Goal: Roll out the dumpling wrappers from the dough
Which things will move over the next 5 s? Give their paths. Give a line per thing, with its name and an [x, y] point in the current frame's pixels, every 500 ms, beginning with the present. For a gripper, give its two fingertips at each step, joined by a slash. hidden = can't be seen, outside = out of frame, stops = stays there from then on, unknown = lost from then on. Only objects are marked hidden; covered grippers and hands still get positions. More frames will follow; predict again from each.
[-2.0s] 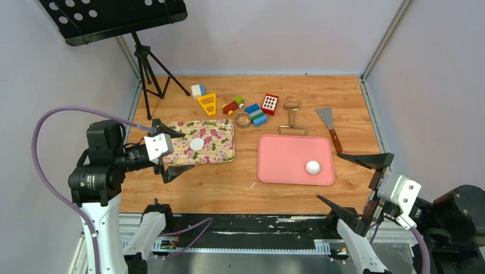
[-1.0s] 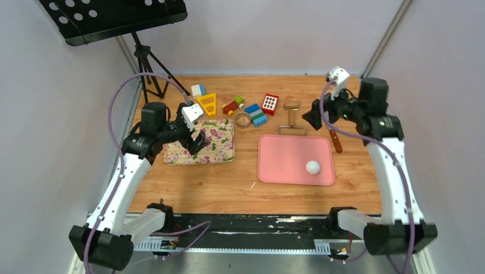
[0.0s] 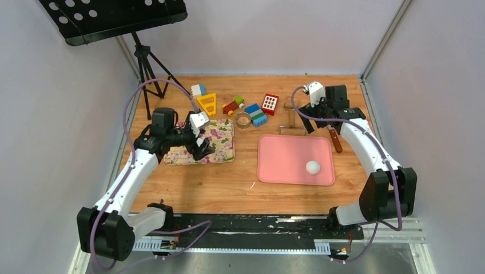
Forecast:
wooden dough roller: [292, 120] [292, 120] [292, 120] [292, 120] [292, 120] [292, 119] [296, 114] [300, 109] [313, 95] [309, 97] [305, 98]
robot's left gripper: [205, 132]/[215, 150] [206, 132]/[215, 150] [208, 132]/[218, 150] [211, 132]/[220, 150] [212, 132]/[222, 150] [216, 133]/[226, 151] [214, 132]/[225, 150] [213, 131]/[224, 149] [226, 95]/[239, 113] [266, 101]/[277, 115] [276, 112]/[288, 121]
robot's right gripper: [306, 125]/[324, 114] [314, 154]/[327, 137] [329, 165]/[344, 147] [319, 115]/[338, 104] [334, 137]/[352, 130] [315, 128]/[331, 119] [289, 109]/[302, 106] [288, 116]/[290, 116] [311, 92]/[315, 93] [304, 98]/[306, 100] [298, 91]/[301, 93]

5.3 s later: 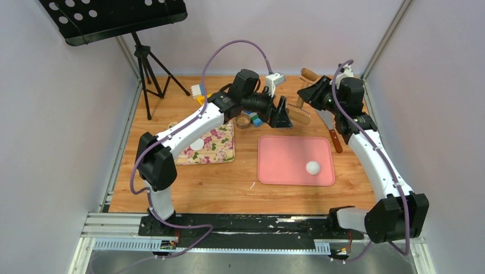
wooden dough roller: [302, 98] [301, 98] [298, 100] [277, 107] [256, 119] [251, 136] [251, 139] [252, 142] stops
robot's left gripper: [282, 117]/[293, 126] [287, 114]/[298, 122] [291, 121]/[296, 124] [275, 123]/[278, 128] [243, 134]/[243, 142] [237, 149]/[234, 157] [236, 155]/[232, 163] stops
robot's right gripper: [300, 91]/[303, 93] [298, 92]/[301, 94] [296, 95]/[299, 97] [296, 97]/[315, 98] [302, 118]/[311, 103] [274, 144]/[273, 121] [268, 143]/[262, 123] [261, 152]/[254, 135] [259, 150]/[254, 139] [259, 151]/[254, 139] [257, 145]/[253, 137]

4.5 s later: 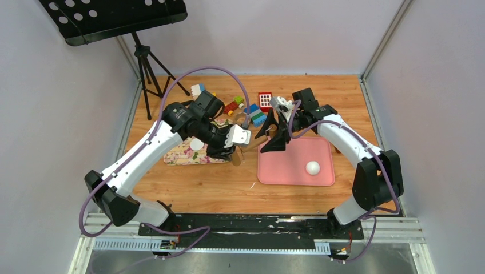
wooden dough roller: [252, 144] [252, 143] [252, 143] [252, 142] [253, 139] [255, 136] [257, 132] [257, 131] [257, 127] stops
robot's left gripper: [234, 152]/[232, 160] [234, 152]/[233, 160] [234, 152]/[233, 160] [232, 147]/[232, 155] [233, 140]/[233, 148] [237, 139]/[237, 148] [238, 132]/[239, 140] [240, 130]/[242, 137] [240, 125]/[241, 131] stops
robot's right gripper: [259, 151]/[254, 140] [257, 145]/[253, 138] [257, 145]/[253, 138] [258, 145]/[256, 139] [258, 153]/[251, 139] [260, 141]/[257, 129] [265, 137]/[261, 124] [264, 137]/[260, 125] [264, 132]/[260, 120] stops

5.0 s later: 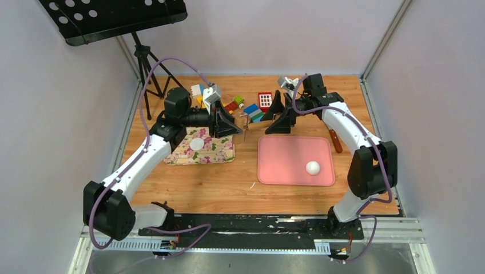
wooden dough roller: [257, 125] [260, 128] [263, 130] [268, 130] [265, 136] [258, 144] [253, 142] [249, 130] [245, 119] [250, 117] [254, 116]
robot's left gripper: [242, 125]/[242, 131] [239, 119]/[241, 127] [240, 115]/[244, 133] [250, 117]/[252, 137] [262, 142]/[260, 151] [262, 139]/[262, 146] [256, 143]/[256, 150] [258, 124]/[259, 131] [258, 102]/[260, 108] [260, 102]/[262, 108] [256, 94]/[261, 109]
robot's right gripper: [264, 132]/[260, 121] [263, 132]/[261, 127] [264, 127]/[263, 123] [267, 125]/[267, 121] [268, 127]/[267, 123] [270, 132]/[269, 122] [274, 142]/[274, 122] [276, 155]/[274, 134] [268, 143]/[271, 122] [258, 133]/[254, 117] [256, 129]/[255, 124]

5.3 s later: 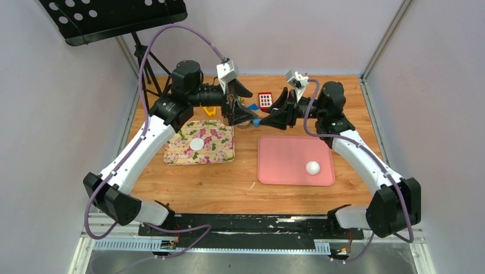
wooden dough roller: [256, 116] [264, 134] [268, 144] [269, 146] [269, 146] [267, 146] [264, 146] stops
robot's left gripper: [253, 96]/[258, 116] [250, 107]/[252, 129] [254, 136]/[253, 146] [257, 142]/[256, 147] [256, 145]/[256, 145] [252, 144]/[252, 144] stops
robot's right gripper: [259, 121]/[259, 116] [267, 131]/[268, 126] [270, 140]/[271, 135] [271, 142]/[272, 137] [271, 141]/[272, 135] [274, 146]/[276, 127] [272, 147]/[274, 129] [267, 151]/[268, 137] [272, 150]/[274, 133] [274, 153]/[275, 142] [271, 151]/[272, 145]

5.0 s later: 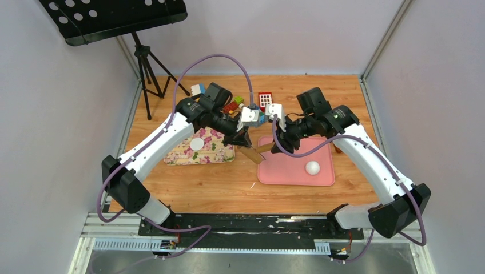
wooden dough roller: [263, 148] [262, 148] [261, 148] [262, 145] [265, 143] [273, 141] [300, 135] hidden hidden [335, 170] [326, 163]
white dough ball: [313, 167] [313, 167] [313, 167] [313, 167] [313, 167] [313, 167] [313, 167] [313, 167] [313, 167] [312, 167] [304, 161]
robot's left gripper: [251, 147]/[251, 147] [251, 146]/[251, 146] [251, 145]/[251, 145] [252, 142]/[252, 142] [252, 140]/[252, 140] [253, 127]/[252, 148] [254, 120]/[256, 141] [264, 122]/[273, 138] [257, 131]/[264, 143] [246, 138]/[250, 144] [249, 146]/[252, 150]
robot's right gripper: [271, 151]/[272, 145] [271, 152]/[271, 145] [270, 150]/[271, 144] [271, 148]/[273, 139] [273, 146]/[274, 139] [276, 142]/[278, 136] [299, 138]/[302, 132] [335, 154]/[338, 147] [348, 180]/[349, 173] [336, 174]/[339, 168] [325, 168]/[328, 162]

